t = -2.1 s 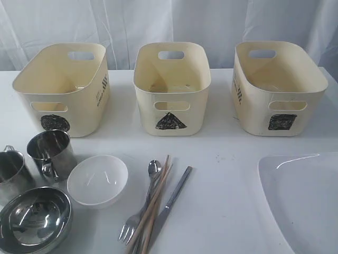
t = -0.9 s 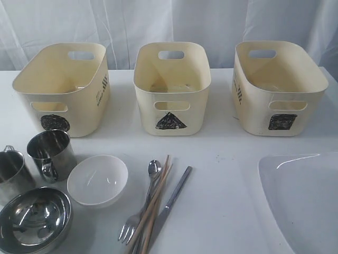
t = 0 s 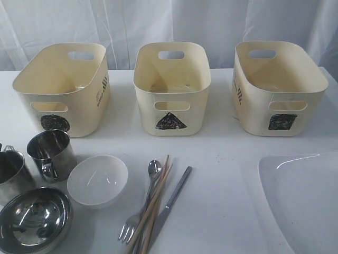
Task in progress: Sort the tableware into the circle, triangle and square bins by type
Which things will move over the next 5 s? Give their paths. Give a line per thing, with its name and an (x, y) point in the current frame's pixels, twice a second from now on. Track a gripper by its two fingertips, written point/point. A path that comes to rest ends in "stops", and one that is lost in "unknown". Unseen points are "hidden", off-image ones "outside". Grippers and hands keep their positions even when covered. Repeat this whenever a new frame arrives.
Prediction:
steel mug: (12, 175) (12, 175) (3, 177) hidden (1, 39) (43, 60) (80, 79) stops
robot's left gripper: outside/(3, 129) outside/(11, 135) outside outside outside (26, 10)/(39, 8) outside outside/(1, 60) (16, 91)/(42, 93) (29, 112)/(58, 113) (37, 121)/(64, 122)

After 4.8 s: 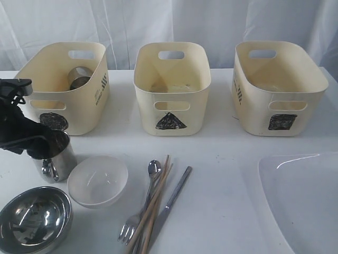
steel mug: (52, 156) (46, 153) (33, 103) (24, 32) (44, 56) (48, 85) (52, 103) stops
robot's left gripper: (34, 117)/(63, 118) (49, 124)/(53, 124) (22, 65)/(27, 66) outside (27, 16)/(31, 14) (28, 37)/(48, 32) (11, 77)/(36, 74) (28, 153)/(46, 161) (34, 152)/(51, 163) (35, 155)/(50, 168) (45, 182)/(58, 193)

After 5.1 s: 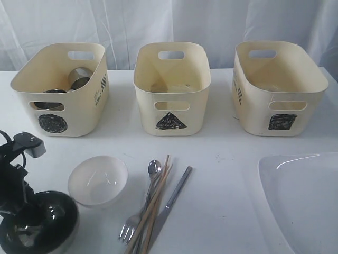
steel bowl: (39, 224) (8, 170) (19, 15) (39, 35) (51, 52) (58, 77) stops
white bowl: (98, 181) (111, 169) (111, 169) (111, 169) (111, 169) (111, 169) (111, 169) (111, 169) (111, 169) (111, 169) (100, 161)
robot's left gripper: (47, 184)/(55, 190) (3, 115)/(11, 123) outside outside outside outside (37, 98)/(60, 90) (63, 128)/(87, 114) (76, 142)/(101, 133) (95, 154)/(117, 156) (97, 132)/(103, 133)

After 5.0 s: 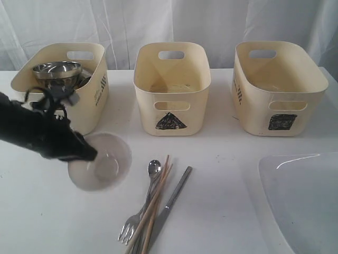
white bowl: (100, 161) (37, 21) (54, 25) (70, 37) (65, 51) (60, 66) stops
robot's left gripper: (97, 132)/(103, 133) outside outside outside outside outside outside outside stops

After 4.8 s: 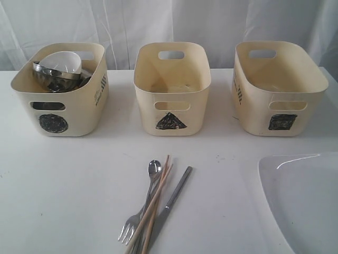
robot's right gripper: outside outside outside outside outside outside (183, 110)/(183, 110) (165, 95)/(165, 95) (155, 148)/(155, 148) (141, 181)/(157, 175) (140, 197)/(162, 190)

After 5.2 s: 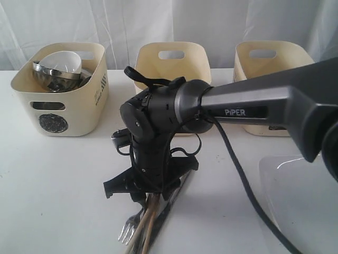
wooden chopstick: (147, 211) (153, 209) (158, 207) (152, 153) (162, 48) (179, 20) (179, 57) (178, 77) (175, 78) stops
wooden chopstick: (155, 207) (160, 207) (165, 207) stops
steel spoon: (147, 203) (151, 203) (155, 203) stops
steel knife: (167, 210) (173, 211) (179, 212) stops
robot's right gripper: (143, 203)/(164, 195) (150, 201)/(157, 199) (153, 202)/(158, 200) (131, 127)/(136, 126) (167, 2)/(172, 3) outside (184, 20)/(200, 22) (227, 70)/(233, 70) (182, 178)/(182, 178) (157, 198)/(170, 191) (148, 201)/(164, 191)

